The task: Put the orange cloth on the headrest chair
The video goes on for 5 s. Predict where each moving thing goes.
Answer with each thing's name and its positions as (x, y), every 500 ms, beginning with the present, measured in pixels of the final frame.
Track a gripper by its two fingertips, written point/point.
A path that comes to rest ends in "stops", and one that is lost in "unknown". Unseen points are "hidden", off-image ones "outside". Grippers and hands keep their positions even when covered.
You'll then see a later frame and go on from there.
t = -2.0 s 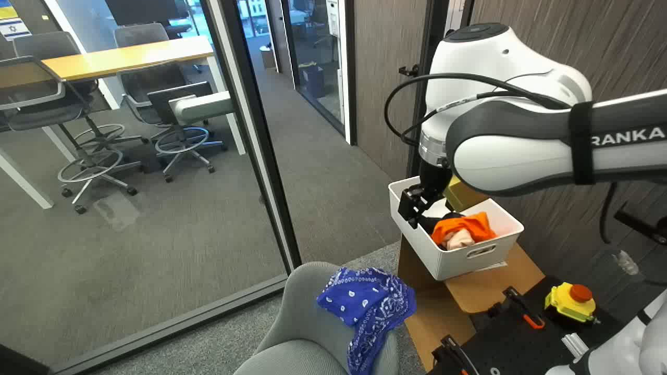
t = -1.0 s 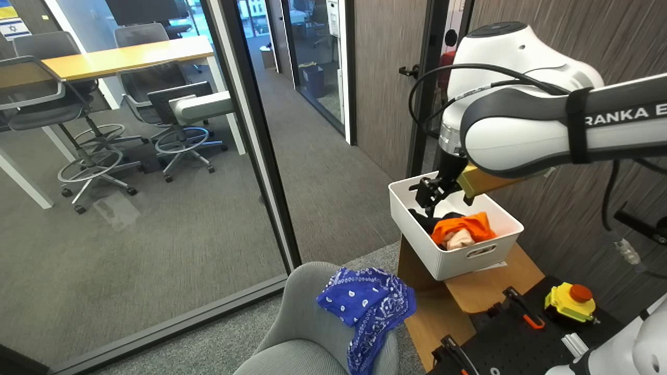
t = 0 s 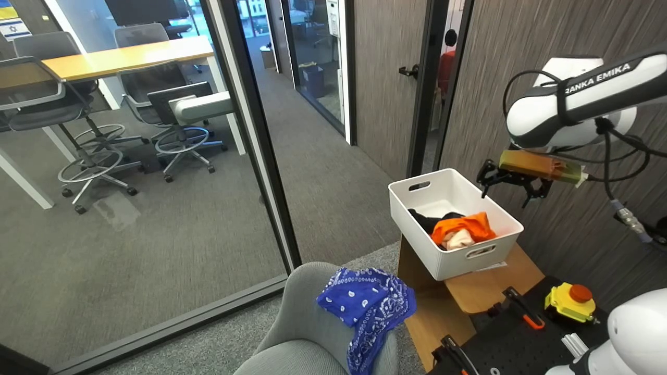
orange cloth: (463, 229) (463, 229) (463, 229) (463, 229) (463, 229) (462, 229) (462, 228) (461, 225) (455, 217) (417, 188) (387, 171)
pale pink cloth: (457, 237) (457, 237) (457, 237) (457, 237) (457, 237) (456, 237) (456, 237) (455, 237) (454, 234) (446, 228) (446, 229)
gripper: (522, 205)/(485, 197) (498, 215)/(468, 202) (490, 226)/(462, 214) (487, 228)/(460, 216) (486, 228)/(459, 216) (481, 228)/(462, 220) (472, 225)/(469, 224) (471, 225)/(469, 224) (453, 207)/(451, 206) (427, 173)/(425, 172) (395, 153)/(393, 152)

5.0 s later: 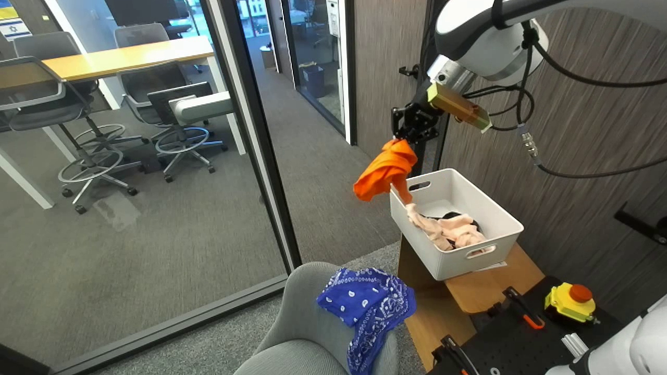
orange cloth: (387, 171) (357, 197) (344, 226) (340, 257) (337, 263) (333, 256) (334, 263) (335, 271) (334, 275) (332, 279) (330, 284)
gripper: (395, 153)/(393, 152) (359, 174)/(356, 173) (349, 213)/(347, 213) (342, 245)/(339, 245) (336, 246)/(334, 247) (334, 233)/(332, 234) (335, 243)/(333, 243) (337, 253)/(335, 254) (335, 257)/(333, 258) (337, 257)/(329, 260) (342, 251)/(320, 260)

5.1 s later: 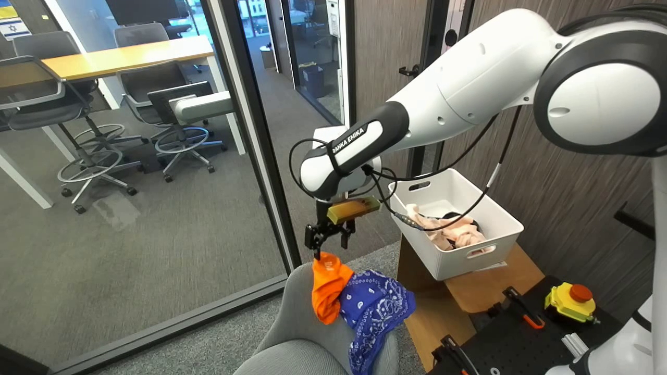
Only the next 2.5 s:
gripper: (344, 248)/(319, 259) (366, 230)/(341, 243) (400, 208)/(374, 223) (461, 172)/(434, 190) (524, 149)/(502, 169) (532, 154)/(512, 173)

